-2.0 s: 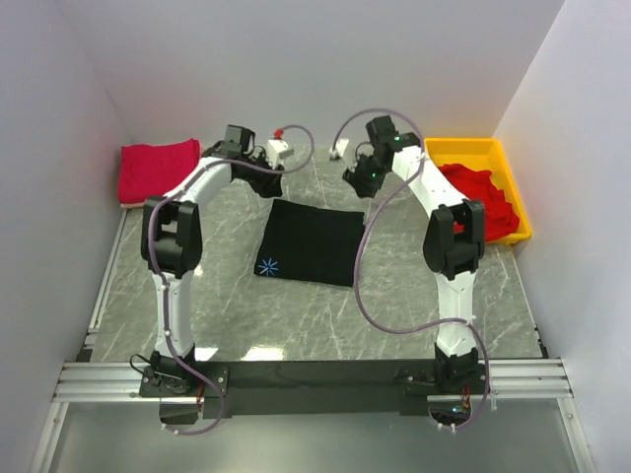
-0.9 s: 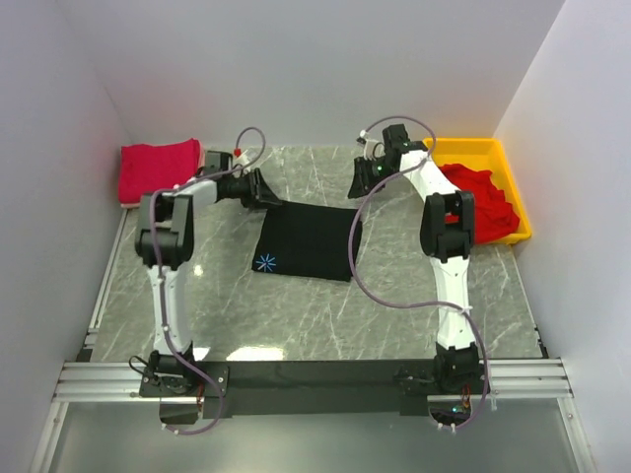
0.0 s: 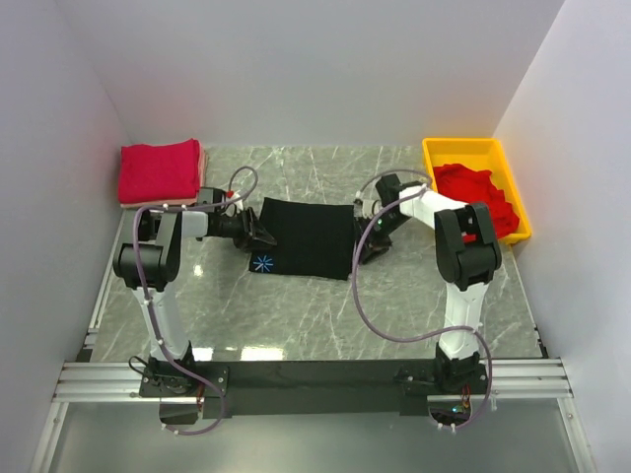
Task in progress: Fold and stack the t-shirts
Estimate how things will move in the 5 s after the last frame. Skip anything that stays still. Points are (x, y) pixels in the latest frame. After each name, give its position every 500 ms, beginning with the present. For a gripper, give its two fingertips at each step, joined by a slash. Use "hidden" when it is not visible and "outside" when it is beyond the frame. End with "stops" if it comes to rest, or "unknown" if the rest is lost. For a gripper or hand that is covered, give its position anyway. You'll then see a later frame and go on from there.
black t-shirt with blue star: (305, 238) (305, 238) (305, 238) (305, 238) (310, 240) (313, 242) (314, 242) (314, 242) (314, 242) (320, 239) (320, 238)
robot's left gripper: (271, 247)/(276, 243) (272, 249)/(277, 244) (272, 250)/(276, 246) (271, 251)/(272, 250) (270, 249)/(274, 245) (214, 212)/(231, 207) (160, 211)/(183, 198) (158, 223)/(182, 208) (164, 232)/(186, 216) (199, 260)/(211, 239) (248, 262)/(259, 242)
robot's right gripper: (355, 263)/(361, 263) (352, 280)/(358, 280) (342, 278)/(348, 279) (346, 283)/(346, 283) (357, 276)/(357, 276) (367, 267)/(379, 259) (270, 251)/(281, 242) (255, 281)/(265, 272) (267, 281)/(268, 280) (281, 274)/(281, 274) (279, 263)/(279, 263)

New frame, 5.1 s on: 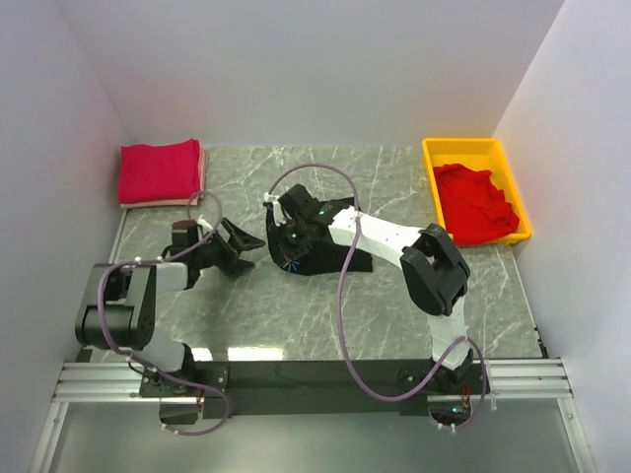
black t-shirt with blue star: (319, 237) (317, 237) (304, 226) (289, 214) (275, 202) (246, 175) (227, 168) (209, 159) (199, 151) (188, 152) (179, 163)
robot's left gripper: (253, 263)/(264, 243) (278, 245)/(285, 225) (287, 232)/(292, 217) (282, 208)/(283, 208) (256, 175)/(257, 175) (226, 139)/(227, 139) (214, 134)/(215, 134) (197, 115)/(199, 115) (191, 107)/(193, 108) (177, 110)/(178, 110) (157, 121)/(158, 121)
robot's right gripper: (278, 264)/(278, 264) (276, 264)/(276, 264) (273, 255)/(273, 255) (271, 251)/(287, 247) (309, 224)/(328, 220) (311, 229)/(331, 224) stops

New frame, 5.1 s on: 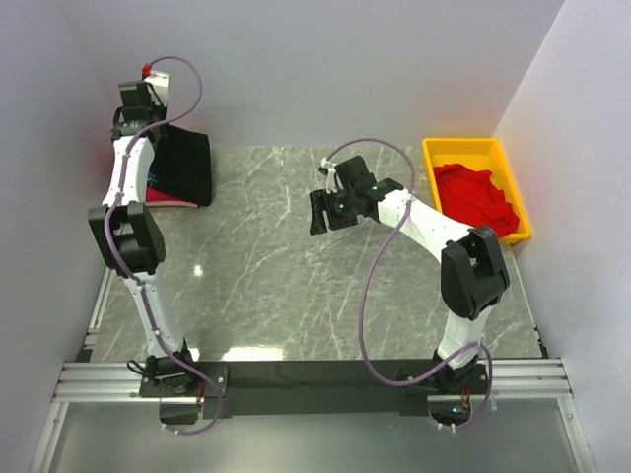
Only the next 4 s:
black t-shirt with blue star: (177, 166) (170, 168) (165, 167) (162, 167) stops
robot's left gripper: (153, 127)/(154, 127) (138, 139)/(140, 139) (131, 147)/(133, 147) (113, 150)/(129, 155) (93, 127)/(115, 130) (110, 135)/(115, 135) (117, 165)/(129, 164) (84, 106)/(122, 105) (192, 168)/(224, 172)
robot's right gripper: (311, 233)/(329, 229) (310, 236)/(328, 232) (310, 237)/(328, 233) (310, 238)/(329, 233) (310, 236)/(330, 231) (315, 237)/(333, 232) (320, 238)/(340, 232) (368, 200)/(395, 192) (408, 224)/(437, 219)

